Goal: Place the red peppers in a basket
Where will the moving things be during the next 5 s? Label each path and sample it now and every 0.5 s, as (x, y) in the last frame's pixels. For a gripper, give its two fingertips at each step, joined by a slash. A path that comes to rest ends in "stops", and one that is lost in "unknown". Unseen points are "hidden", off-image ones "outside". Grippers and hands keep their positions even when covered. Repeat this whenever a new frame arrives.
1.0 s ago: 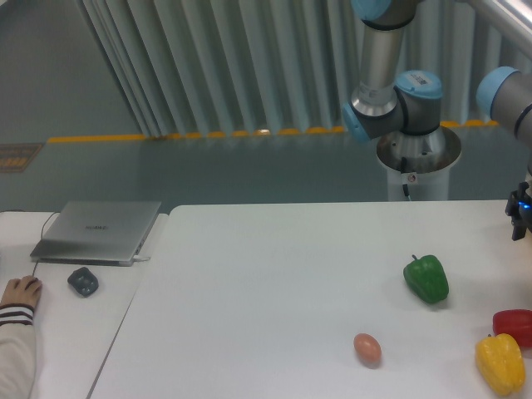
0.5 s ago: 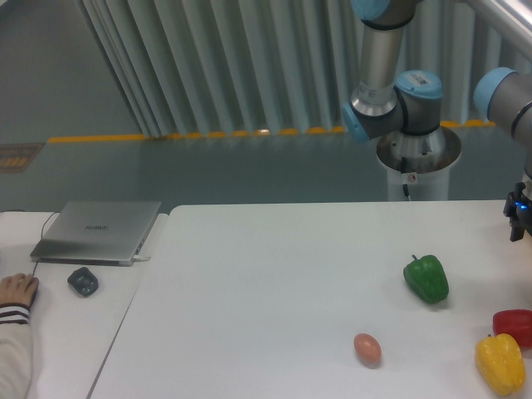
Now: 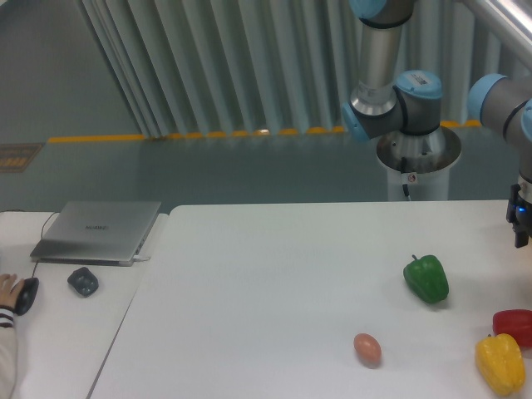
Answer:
red bell pepper: (515, 327) (515, 327) (515, 327) (515, 327) (515, 327) (515, 327) (518, 306) hidden hidden hidden hidden
gripper: outside/(522, 246) outside outside outside outside/(526, 306) (530, 345)/(523, 323) outside outside outside outside outside

